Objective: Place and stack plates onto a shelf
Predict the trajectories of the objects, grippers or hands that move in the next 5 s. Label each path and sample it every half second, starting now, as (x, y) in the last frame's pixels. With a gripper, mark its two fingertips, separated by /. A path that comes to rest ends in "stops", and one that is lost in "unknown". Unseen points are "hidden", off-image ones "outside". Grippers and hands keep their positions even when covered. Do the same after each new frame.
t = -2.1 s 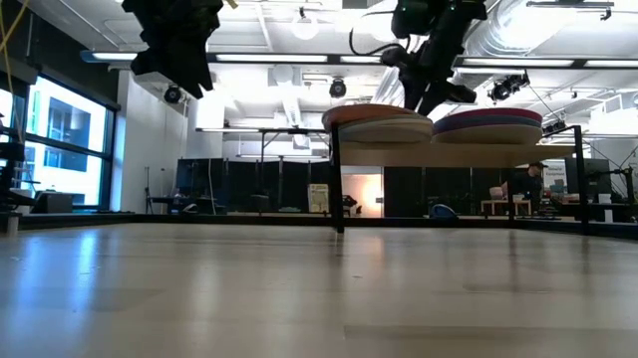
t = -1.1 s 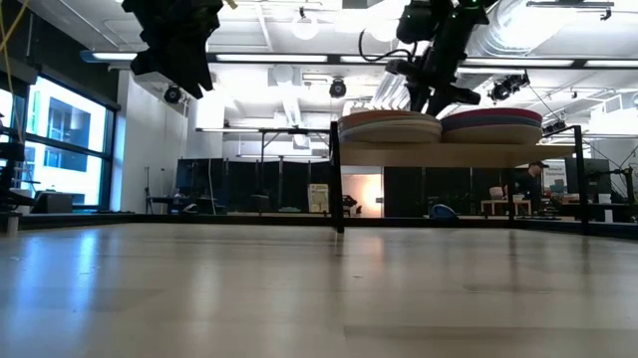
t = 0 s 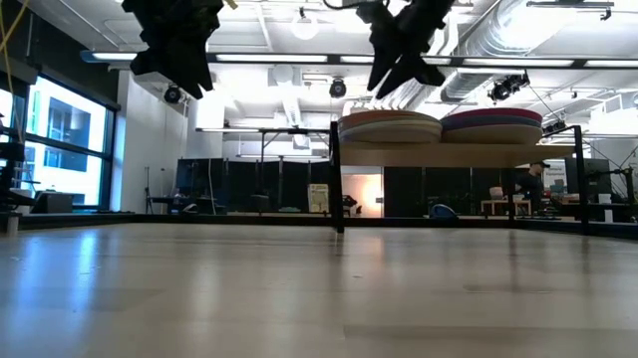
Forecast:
robot's left gripper: (202, 98)/(210, 92) (202, 98)/(210, 92) (202, 98)/(210, 92) (202, 98)/(210, 92) (202, 98)/(210, 92) (202, 98)/(210, 92) (202, 97)/(208, 92) (185, 53)/(189, 45) (163, 41)/(164, 30) (153, 80)/(153, 71) (160, 109)/(160, 101)
robot's right gripper: (370, 91)/(377, 97) (369, 115)/(375, 119) (371, 107)/(378, 112) (379, 78)/(386, 85) (392, 111)/(399, 115) (387, 129)/(394, 131) (395, 106)/(401, 110) (395, 14)/(399, 21) outside/(423, 7) (447, 64)/(447, 72) (465, 102)/(464, 109)

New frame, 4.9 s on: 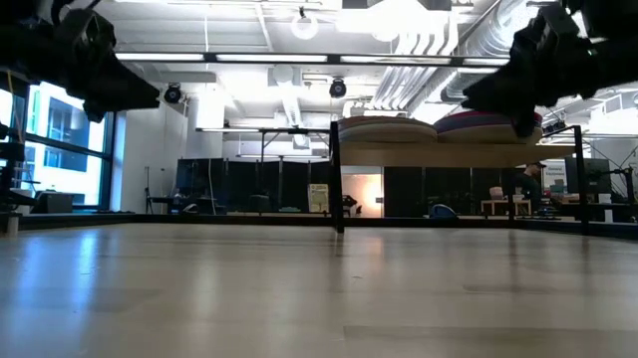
robot's left gripper: (160, 103)/(160, 95) (161, 133)/(161, 128) (163, 133)/(162, 131) (164, 133)/(162, 132) (164, 133)/(162, 132) (164, 132)/(162, 131) (163, 118)/(162, 116) stops
robot's right gripper: (461, 92)/(460, 100) (474, 117)/(472, 125) (488, 143)/(485, 149) (502, 165)/(498, 170) (505, 171)/(501, 176) (505, 171)/(501, 176) (503, 136)/(499, 143) (506, 93)/(501, 102) stops

